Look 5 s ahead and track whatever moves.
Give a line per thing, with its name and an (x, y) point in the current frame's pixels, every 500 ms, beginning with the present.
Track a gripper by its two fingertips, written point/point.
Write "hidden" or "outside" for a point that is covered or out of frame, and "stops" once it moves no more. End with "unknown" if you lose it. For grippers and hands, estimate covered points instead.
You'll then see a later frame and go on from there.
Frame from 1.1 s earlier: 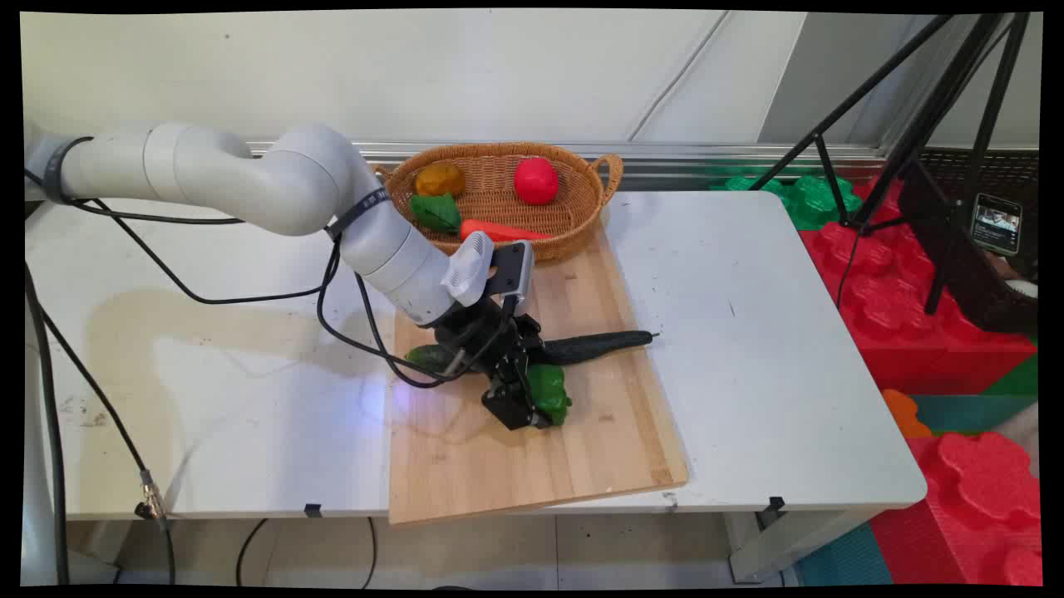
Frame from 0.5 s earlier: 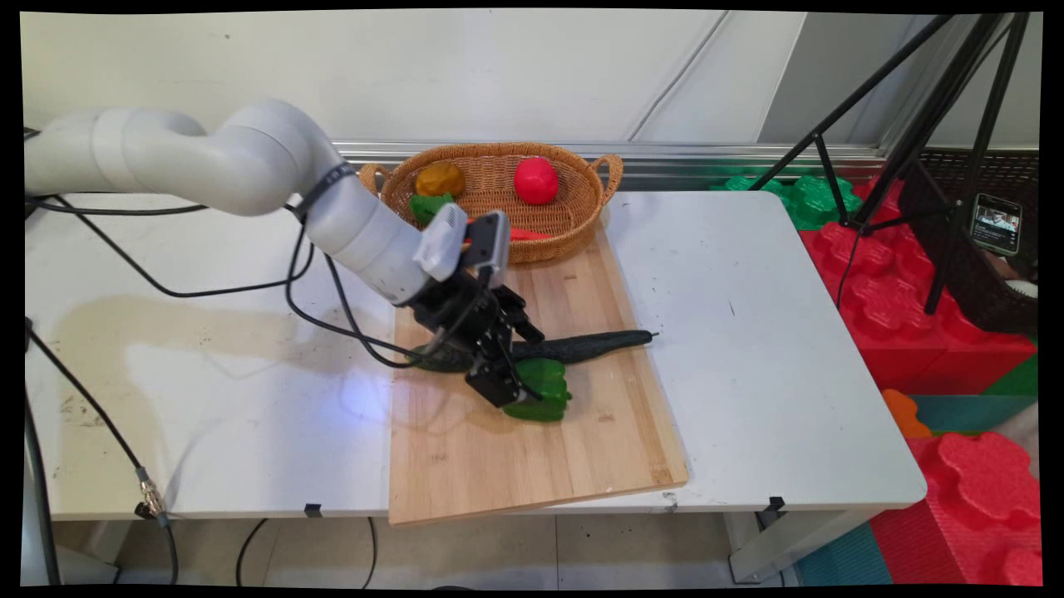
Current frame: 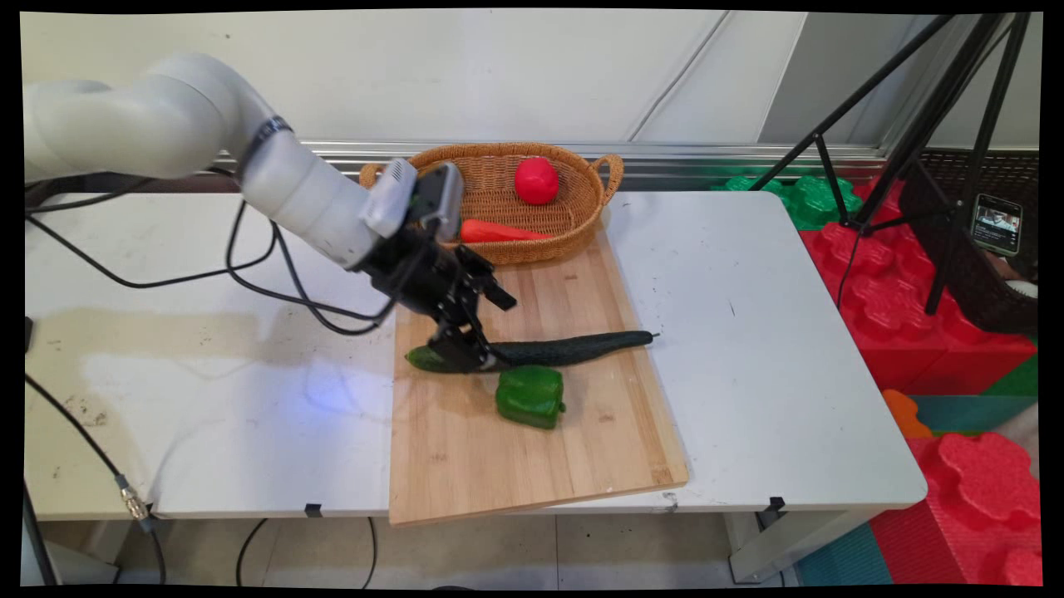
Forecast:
brown potato: hidden (439, 181) (439, 181) (439, 181) (439, 181) (439, 181) (439, 181) (440, 181) (442, 182) (445, 175) (439, 155)
black robot gripper: (507, 364)/(512, 304) (471, 319)/(475, 260) (438, 258)/(439, 204) (422, 215)/(416, 167) (418, 190)/(404, 145) (426, 182)/(408, 140) (436, 188)/(417, 146) (444, 197)/(427, 156) (451, 203)/(435, 164) (451, 192)/(437, 160) (442, 172)/(429, 140)

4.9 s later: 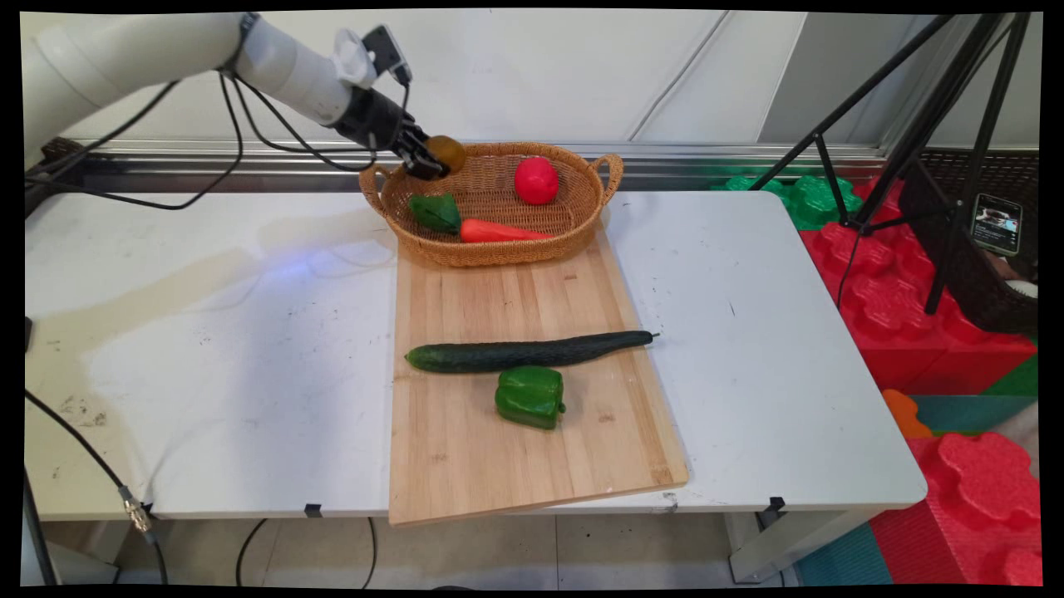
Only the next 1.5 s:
brown potato: (441, 156) (433, 148) (437, 181) (461, 238)
black robot gripper: (444, 173)/(431, 141) (432, 167)/(421, 132) (436, 199)/(427, 163) (459, 257)/(454, 220)

